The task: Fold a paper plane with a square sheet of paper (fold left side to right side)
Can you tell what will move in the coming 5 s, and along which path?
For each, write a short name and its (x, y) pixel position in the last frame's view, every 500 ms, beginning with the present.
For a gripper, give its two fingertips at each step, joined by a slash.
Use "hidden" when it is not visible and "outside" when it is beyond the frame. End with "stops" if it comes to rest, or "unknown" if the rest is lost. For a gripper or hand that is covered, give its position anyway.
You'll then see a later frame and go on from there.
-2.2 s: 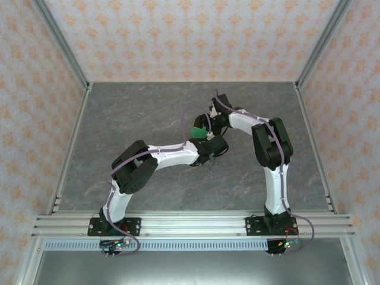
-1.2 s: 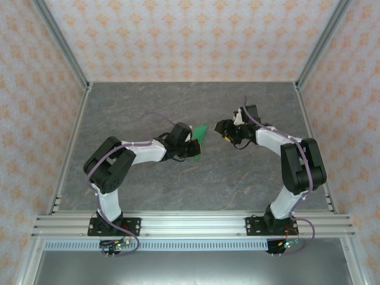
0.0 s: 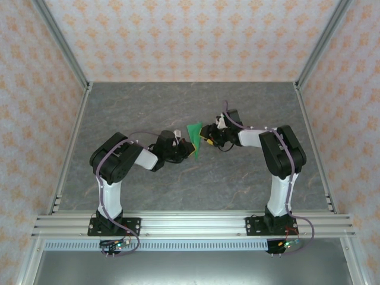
robot's left gripper: (196, 149)/(196, 149) (196, 149)/(196, 148) (196, 148)/(196, 148) (195, 149)/(197, 147) (186, 143)/(190, 138) (189, 137)/(192, 133) (189, 138)/(192, 134) stops
robot's right gripper: (200, 135)/(205, 139) (197, 135)/(202, 139) (196, 135)/(201, 139) (196, 136)/(201, 139) (196, 136)/(200, 139) (196, 136)/(201, 139) (196, 136)/(201, 139) (196, 136)/(201, 139) (196, 136)/(201, 139) (195, 135)/(201, 139) (195, 121)/(203, 127)

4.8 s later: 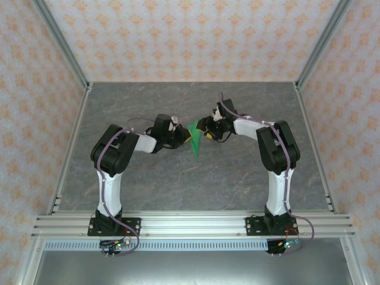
robot's right gripper: (197, 129)/(204, 135) (193, 120)/(202, 126) (192, 121)/(201, 127) (191, 123)/(200, 129) (191, 124)/(200, 130) (191, 125)/(200, 130) (191, 125)/(200, 130) (196, 120)/(201, 122) (194, 128)/(196, 129) (194, 132)/(196, 133) (195, 133)/(196, 134)

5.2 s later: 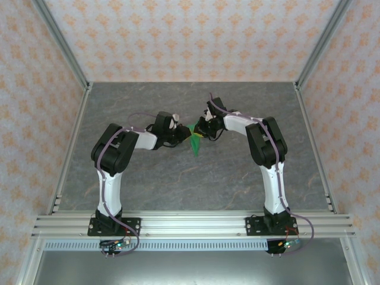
robot's left gripper: (189, 135)/(191, 134) (186, 138)/(188, 136) (202, 143)/(203, 142) (201, 147)/(202, 147) (200, 148)/(201, 147) (199, 150)/(200, 149) stops

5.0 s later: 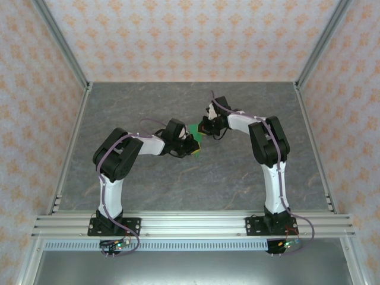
robot's left gripper: (199, 150)/(199, 150) (199, 150)/(199, 150) (199, 150)/(199, 149) (199, 150)/(199, 149) (199, 149)/(199, 149) (197, 151)/(197, 151) (198, 152)/(198, 152) (198, 154)/(198, 154) (197, 155)/(197, 155) (196, 158)/(196, 158) (194, 164)/(194, 164)
robot's right gripper: (199, 132)/(199, 132) (201, 127)/(201, 127) (204, 120)/(205, 121) (203, 120)/(203, 121) (196, 130)/(196, 130) stops

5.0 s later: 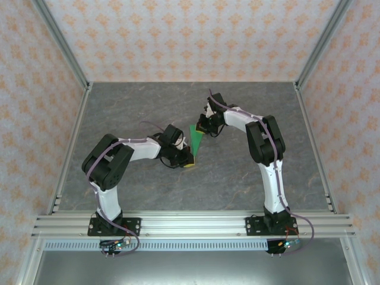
green paper sheet: (197, 135) (197, 135) (197, 135) (197, 135) (198, 134) (194, 134) (193, 138) (199, 143) (199, 143) (199, 143) (201, 134)
robot's left gripper: (194, 164)/(194, 164) (202, 143)/(202, 143) (199, 152)/(199, 152) (194, 160)/(195, 160) (179, 137)/(182, 136) (167, 135)/(173, 133) (160, 132)/(167, 131) (154, 131)/(165, 129) (148, 132)/(169, 128) stops
robot's right gripper: (197, 131)/(198, 131) (197, 131)/(198, 131) (197, 131)/(198, 131) (198, 129)/(199, 130) (199, 112)/(208, 114) (196, 139)/(201, 140) (192, 136)/(192, 136) (203, 145)/(209, 147) (197, 146)/(208, 146) (194, 150)/(203, 150) (197, 150)/(201, 150)

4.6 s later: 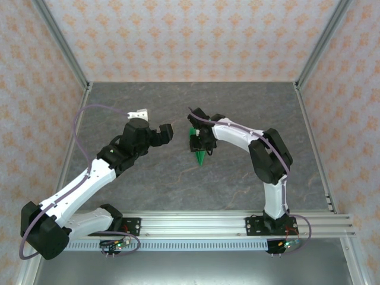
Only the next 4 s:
green paper sheet: (199, 143) (202, 131) (205, 120) (208, 121) (209, 123) stops
robot's left gripper: (147, 130)/(168, 127) (147, 130)/(168, 127) (145, 130)/(166, 127) (144, 131)/(165, 128) (145, 131)/(166, 129) (142, 129)/(165, 128) (117, 126)/(138, 117) (99, 130)/(121, 121) (109, 136)/(130, 133)
robot's right gripper: (195, 150)/(202, 149) (197, 151)/(200, 151) (204, 127)/(204, 127) (208, 129)/(208, 129) (207, 130)/(209, 130) (207, 128)/(213, 128) (221, 114)/(240, 113) (264, 130)/(286, 137) (258, 133)/(279, 138)

